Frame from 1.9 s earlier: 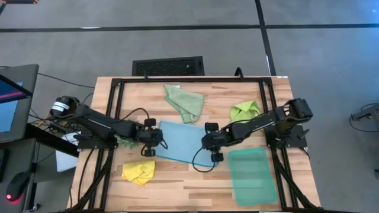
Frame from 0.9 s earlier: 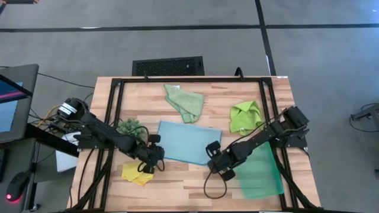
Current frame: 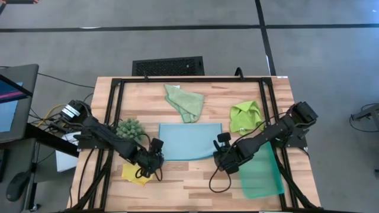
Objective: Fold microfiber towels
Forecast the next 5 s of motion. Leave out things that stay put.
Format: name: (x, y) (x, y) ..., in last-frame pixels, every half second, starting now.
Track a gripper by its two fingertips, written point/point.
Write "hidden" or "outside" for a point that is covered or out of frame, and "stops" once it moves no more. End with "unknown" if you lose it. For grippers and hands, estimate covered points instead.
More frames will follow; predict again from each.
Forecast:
blue microfiber towel: (190, 142) (190, 142) (191, 140) (192, 124) (191, 127) (190, 131) (189, 134) (190, 136) stops
robot's left gripper: (163, 155)/(161, 162) (162, 156)/(161, 158) (164, 138)/(164, 138) (156, 92)/(156, 92) (162, 106)/(162, 106) (160, 132)/(160, 132) (157, 144)/(157, 144) (158, 152)/(158, 152) (159, 152)/(159, 152) (160, 152)/(160, 152) (161, 147)/(161, 153)
robot's right gripper: (221, 152)/(221, 152) (222, 151)/(222, 151) (221, 142)/(221, 142) (223, 98)/(223, 98) (221, 113)/(221, 112) (221, 134)/(221, 133) (222, 143)/(222, 143) (222, 149)/(222, 149) (222, 151)/(222, 151) (223, 153)/(222, 151) (222, 154)/(220, 147)

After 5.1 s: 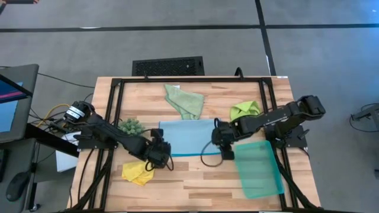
blue microfiber towel: (190, 138) (191, 143) (191, 145) (191, 145) (192, 144) (193, 143) (192, 145) (193, 144) (198, 138) (200, 137) (196, 150)
robot's left gripper: (166, 142)/(166, 148) (159, 149)/(160, 152) (169, 139)/(170, 141) (174, 132)/(175, 134) (175, 129)/(176, 131) (171, 124)/(172, 125) (165, 139)/(166, 141) (170, 134)/(171, 135) (165, 144)/(165, 144) (179, 151)/(179, 152) (174, 160)/(174, 160)
robot's right gripper: (218, 148)/(217, 142) (218, 153)/(218, 153) (213, 148)/(213, 148) (223, 133)/(223, 132) (223, 124)/(223, 124) (219, 135)/(219, 135) (217, 123)/(217, 122) (204, 145)/(204, 145) (207, 139)/(207, 139) (202, 153)/(202, 152) (199, 170)/(198, 170)

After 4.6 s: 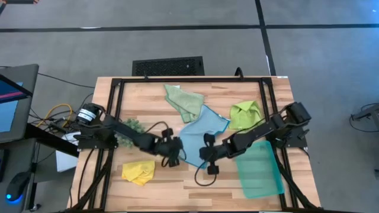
blue microfiber towel: (201, 137) (195, 153) (192, 164) (195, 168) (193, 166) (192, 163) stops
robot's left gripper: (180, 147)/(180, 147) (172, 168)/(172, 168) (175, 187)/(175, 188) (184, 155)/(185, 155) (174, 135)/(174, 135) (179, 131)/(179, 131) (178, 149)/(178, 149) stops
robot's right gripper: (200, 157)/(200, 156) (198, 177)/(198, 176) (206, 192)/(206, 191) (208, 191)/(208, 190) (208, 188)/(207, 187) (211, 191)/(211, 189) (215, 204)/(212, 198) (215, 196)/(213, 190) (216, 199)/(215, 194) (216, 197)/(215, 193) (216, 196)/(215, 194)

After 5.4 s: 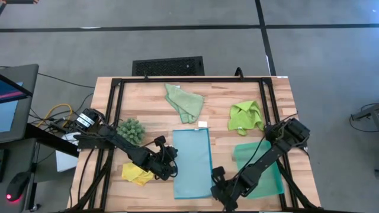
robot's left gripper: (177, 150)/(177, 150) (177, 148)/(178, 150) (176, 146)/(178, 152) (176, 146)/(178, 152) (171, 144)/(174, 149) (174, 142)/(178, 150) (169, 135)/(174, 141) (175, 140)/(178, 147) (180, 159)/(181, 167) (177, 132)/(178, 139) (182, 138)/(183, 147)
robot's right gripper: (215, 191)/(214, 190) (217, 188)/(217, 188) (219, 193)/(219, 192) (219, 190)/(219, 189) (224, 191)/(223, 191) (224, 191)/(224, 190) (222, 188)/(222, 188) (221, 190)/(221, 190) (221, 190)/(221, 190) (221, 190)/(221, 190) (217, 186)/(217, 186)

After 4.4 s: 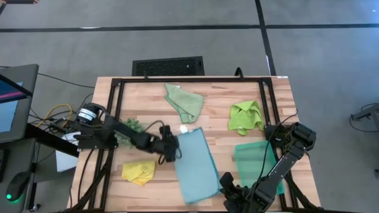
blue microfiber towel: (194, 166) (194, 163) (193, 160) (194, 159) (195, 160) (195, 160) (191, 154) (188, 153) (191, 154) (195, 163) (196, 161)
robot's left gripper: (176, 137)/(177, 145) (183, 133)/(184, 142) (176, 148)/(177, 157) (177, 149)/(177, 157) (183, 154)/(183, 163) (182, 151)/(182, 160) (175, 140)/(175, 148) (179, 161)/(178, 170) (170, 158)/(170, 166) (173, 158)/(173, 167) (170, 165)/(171, 174)
robot's right gripper: (221, 191)/(221, 190) (217, 186)/(217, 186) (217, 186)/(217, 186) (219, 184)/(219, 183) (221, 186)/(221, 186) (219, 187)/(219, 186) (210, 185)/(209, 179) (199, 153)/(199, 152) (205, 160)/(205, 160) (201, 170)/(201, 170) (201, 156)/(201, 155)

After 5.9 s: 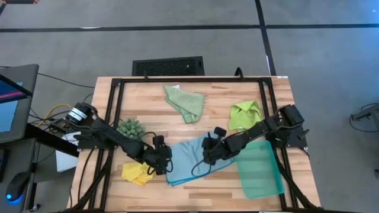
blue microfiber towel: (197, 159) (196, 154) (194, 150) (190, 146) (187, 145) (187, 145) (187, 146) (188, 146) (189, 147) (190, 149) (191, 150)
robot's left gripper: (169, 150)/(170, 159) (160, 140)/(162, 148) (169, 154)/(170, 163) (158, 152)/(159, 160) (160, 153)/(161, 162) (164, 158)/(165, 167) (164, 159)/(165, 167) (165, 161)/(166, 170) stops
robot's right gripper: (208, 142)/(208, 142) (215, 132)/(215, 132) (215, 148)/(215, 148) (215, 154)/(216, 153) (216, 168)/(213, 164) (216, 167)/(212, 164) (213, 166)/(213, 165) (213, 165)/(212, 164) (217, 169)/(216, 168) (216, 169)/(215, 169) (218, 174)/(217, 173)

